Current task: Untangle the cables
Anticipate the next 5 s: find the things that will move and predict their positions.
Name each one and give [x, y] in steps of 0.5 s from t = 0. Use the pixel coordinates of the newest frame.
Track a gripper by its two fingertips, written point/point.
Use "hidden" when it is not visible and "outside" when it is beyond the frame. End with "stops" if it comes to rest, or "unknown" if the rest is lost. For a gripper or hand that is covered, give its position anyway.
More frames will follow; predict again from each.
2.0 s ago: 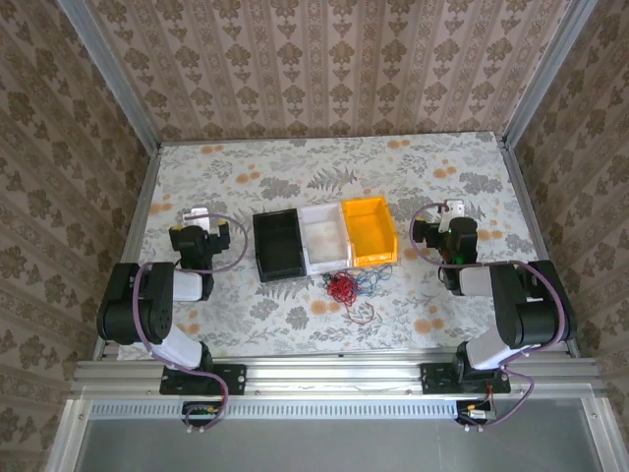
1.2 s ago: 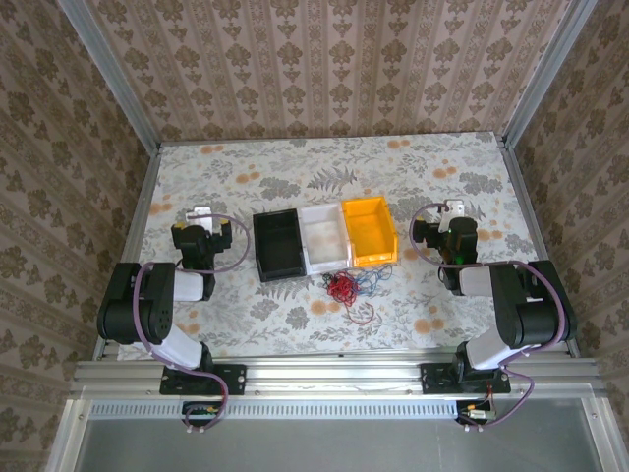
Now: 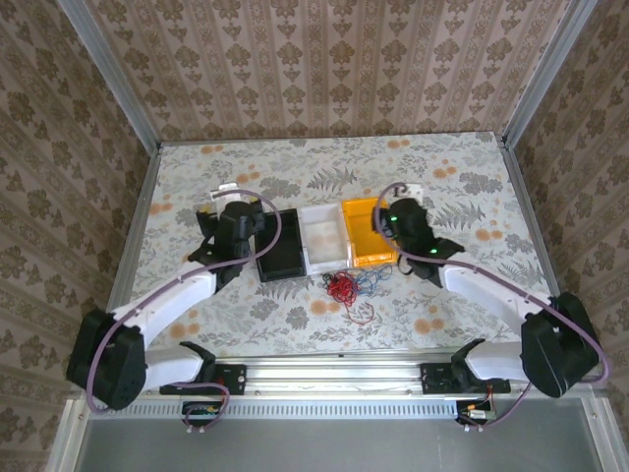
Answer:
black bin: [279, 245] [279, 245] [285, 236] [295, 219] [298, 213] stops
white bin: [325, 238] [325, 238] [329, 229] [337, 212] [340, 207] stops
yellow bin: [371, 231] [371, 231] [374, 221] [381, 204] stops
blue cable: [372, 279] [372, 279] [372, 279] [372, 279] [372, 279] [372, 279] [387, 266] [409, 261] [425, 262] [430, 265] [431, 265]
blue cable: [365, 282] [365, 282] [365, 282] [365, 282] [365, 282] [365, 282] [369, 270] [365, 261] [358, 259] [368, 259] [402, 250]
red cable: [354, 303] [354, 303] [354, 303] [354, 303] [354, 303] [354, 303] [351, 297] [336, 283] [317, 276] [305, 282] [317, 291]
red cable: [343, 285] [343, 285] [343, 285] [343, 285] [343, 285] [345, 286] [343, 277] [325, 265] [302, 263] [288, 266] [304, 264]
red cable: [342, 289] [342, 289] [342, 289] [342, 289] [343, 289] [345, 290] [342, 281] [324, 268] [301, 266] [287, 269] [303, 266]
red cable: [339, 287] [339, 287] [339, 287] [339, 287] [340, 287] [342, 288] [339, 279] [321, 266] [299, 264] [285, 267] [301, 264]
black cable: [332, 281] [332, 281] [332, 280] [331, 278] [332, 279] [333, 280] [331, 273] [313, 264] [291, 263] [278, 266] [293, 263]
robot's left gripper: [211, 206]/[248, 196] [234, 226]/[262, 218] [263, 235]/[266, 234] [272, 200]/[287, 198] [318, 231]/[340, 244] [331, 270]/[345, 282] [337, 269]/[337, 269] [308, 256]/[309, 257] [293, 254]/[293, 254] [241, 262]/[241, 261] [252, 262]/[253, 262]
robot's right gripper: [380, 204]/[407, 206] [374, 219]/[401, 225] [365, 224]/[393, 226] [358, 255]/[381, 251] [362, 268]/[377, 265] [372, 273]/[374, 272] [402, 254]/[403, 255] [435, 254]/[435, 255] [462, 255]/[463, 255] [470, 263]/[471, 264] [465, 267]/[466, 268]

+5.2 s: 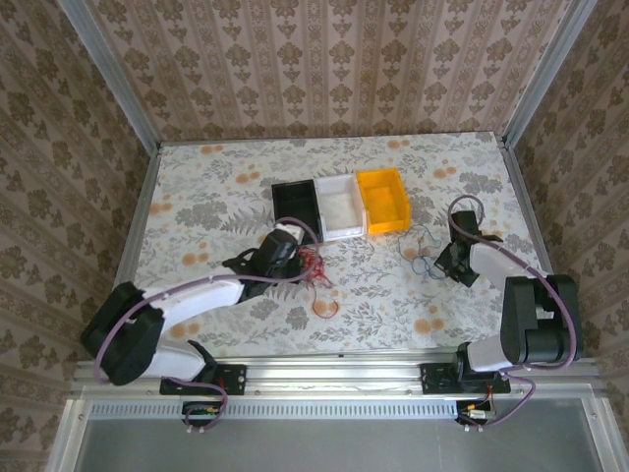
blue cable: [431, 265] [410, 271] [411, 272] [412, 272] [414, 271] [434, 271] [429, 244] [401, 198] [384, 174] [382, 172] [380, 192]
blue cable: [416, 246] [397, 256] [402, 257] [404, 255] [401, 258] [371, 267] [348, 258] [341, 235] [335, 238] stops
red cable: [311, 263] [324, 268] [324, 268] [324, 268] [324, 268] [319, 271] stops
red cable: [310, 265] [322, 270] [322, 270] [322, 270] [322, 270] [317, 273] stops
red cable: [307, 263] [319, 268] [319, 268] [319, 268] [319, 268] [314, 271] stops
black cable: [299, 263] [312, 266] [312, 266] [312, 266] [312, 266] [306, 268] stops
robot's left gripper: [296, 253]/[304, 255] [338, 221]/[361, 233] [369, 241]/[389, 255] [374, 243]/[394, 255] [384, 250]/[385, 251] [357, 258]/[357, 258] [340, 242]/[340, 242] [322, 211]/[322, 211] [315, 215]/[315, 215] stops
robot's right gripper: [451, 265]/[452, 266] [428, 271]/[429, 272] [431, 266]/[432, 266] [431, 267]/[432, 267] [432, 263]/[433, 263] [453, 265]/[454, 265] [467, 267]/[468, 268] [417, 185]/[418, 185] [394, 163]/[395, 163] [397, 145]/[398, 146] [386, 172]/[388, 173]

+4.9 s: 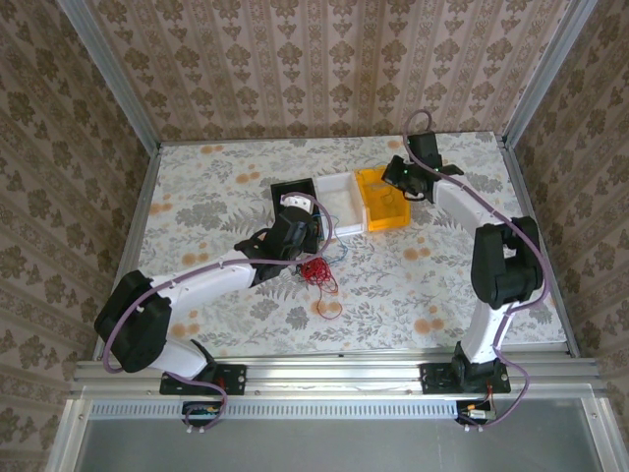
blue cable: [379, 190] [382, 200] [383, 207] stops
blue cable: [333, 241] [335, 240] [344, 232] [362, 213] [382, 201] stops
red cable: [327, 297] [327, 297] [327, 297] [327, 297] [327, 297] [327, 297] [327, 297] [327, 297] [328, 295] [362, 264] [381, 232]
robot's left gripper: [313, 219]/[313, 219] [316, 217]/[316, 217] [321, 209]/[322, 209] [343, 176]/[343, 176] [371, 159]/[371, 159] [339, 158]/[374, 159] [264, 241]/[291, 241] [266, 250]/[291, 251] [294, 259]/[309, 262] [307, 262]/[307, 262] [298, 264]/[298, 264]
robot's right gripper: [387, 168]/[388, 168] [393, 174]/[411, 183] [394, 193]/[408, 198] [397, 208]/[414, 215] [417, 202]/[435, 212] [413, 208]/[431, 216] [322, 275]/[337, 267] [309, 288]/[317, 281] [320, 276]/[320, 276] [374, 241]/[375, 241] [428, 229]/[429, 229]

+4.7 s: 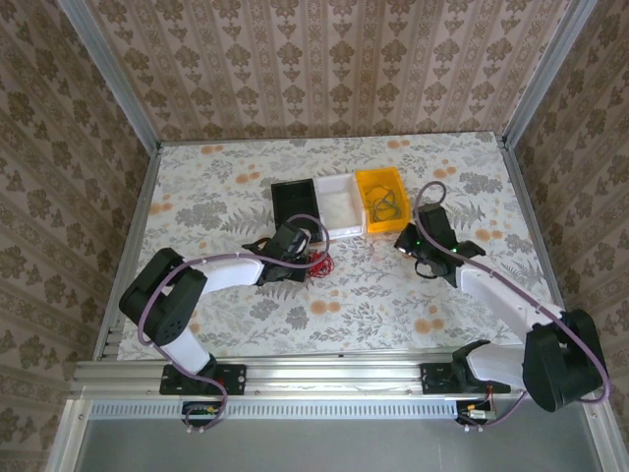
red cable: [385, 244] [379, 224] [369, 205] [350, 199] [339, 208] stops
red cable: [320, 264] [321, 266] [322, 268] [320, 268] [320, 269] [320, 269] [320, 270] [320, 272] [326, 267] [344, 260] [378, 254]
red cable: [318, 266] [320, 269] [320, 271] [318, 270] [318, 271] [318, 272] [318, 273] [318, 275] [321, 272] [330, 266] [376, 259]
red cable: [316, 265] [317, 267] [317, 269] [315, 269] [315, 270] [315, 270] [316, 272] [315, 274] [318, 270] [327, 265] [372, 256]
black cable: [306, 265] [305, 268] [304, 269] [302, 269] [302, 269] [302, 269] [302, 269] [302, 269] [302, 269] [303, 267] [286, 262]
robot's left gripper: [304, 262]/[304, 262] [300, 267]/[300, 267] [303, 269]/[303, 269] [300, 266]/[300, 266] [299, 266]/[300, 266] [301, 267]/[301, 267] [301, 267]/[301, 267] [302, 268]/[302, 268] [297, 266]/[297, 266] [282, 264]/[282, 264] [270, 263]/[270, 263]
robot's right gripper: [404, 231]/[405, 231] [420, 220]/[421, 221] [377, 167]/[377, 168] [344, 165]/[344, 165] [330, 184]/[346, 186] [312, 242]/[325, 240] [311, 258]/[321, 255] [310, 263]/[319, 260] [320, 259]/[321, 259] [362, 248]/[363, 248] [390, 244]/[390, 244]

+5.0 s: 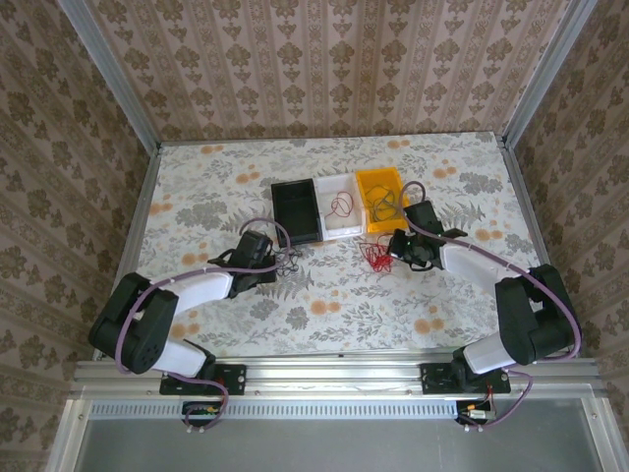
red cable: [378, 254] [350, 264] [359, 261] [368, 258] [377, 256] [374, 253] [371, 250] [369, 248] [366, 232] [341, 212] [336, 207]
red cable: [376, 259] [346, 269] [341, 268] [337, 266] [332, 265] [329, 272] [325, 279] stops
red cable: [372, 256] [343, 268] [332, 266] [321, 265] [311, 263] stops
black cable: [286, 262] [298, 266] [296, 267] [294, 268] stops
robot's left gripper: [269, 263]/[269, 263] [282, 255]/[299, 258] [337, 259]/[350, 266] [344, 261]/[344, 261] [300, 260]/[300, 260] [286, 258]/[287, 258] [304, 262]/[304, 262] stops
robot's right gripper: [390, 244]/[391, 244] [355, 256]/[356, 256] [353, 254]/[353, 254] [369, 248]/[370, 248] [412, 256]/[413, 256] [430, 255]/[432, 256] [388, 237]/[405, 242] [369, 240]/[376, 241] [374, 228]/[375, 228] [339, 183]/[352, 186] [332, 260]/[347, 259]

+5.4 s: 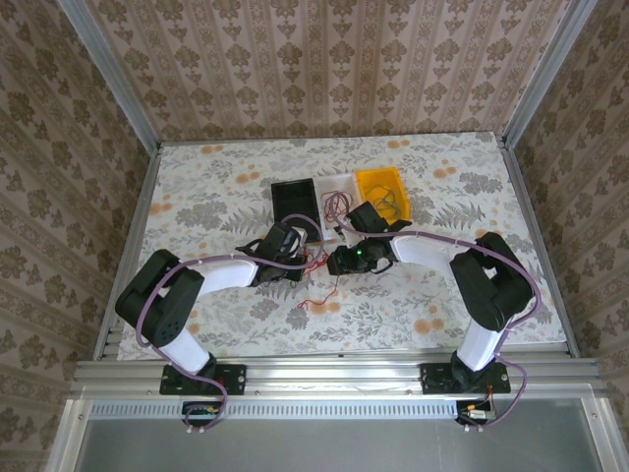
red cable: [323, 282] [328, 287] [364, 268] [362, 230] [349, 188] [338, 194] stops
black cable: [289, 269] [289, 269] [283, 270] [281, 270] [279, 270] [277, 272] stops
robot's left gripper: [303, 260]/[303, 260] [303, 260]/[303, 260] [295, 260]/[295, 260] [294, 260]/[294, 260] [293, 260]/[293, 260] [294, 259]/[294, 259] [300, 260]/[304, 261] [293, 253]/[301, 254] [277, 257]/[286, 257] [258, 256]/[267, 255] [253, 257]/[262, 255]
robot's right gripper: [326, 266]/[337, 265] [330, 273]/[335, 273] [376, 252]/[377, 252] [374, 208]/[374, 209] [358, 169]/[359, 169] [347, 190]/[362, 191] [313, 238]/[328, 235] [309, 258]/[323, 255] [308, 262]/[320, 259] [307, 255]/[320, 251] [295, 247]/[305, 244]

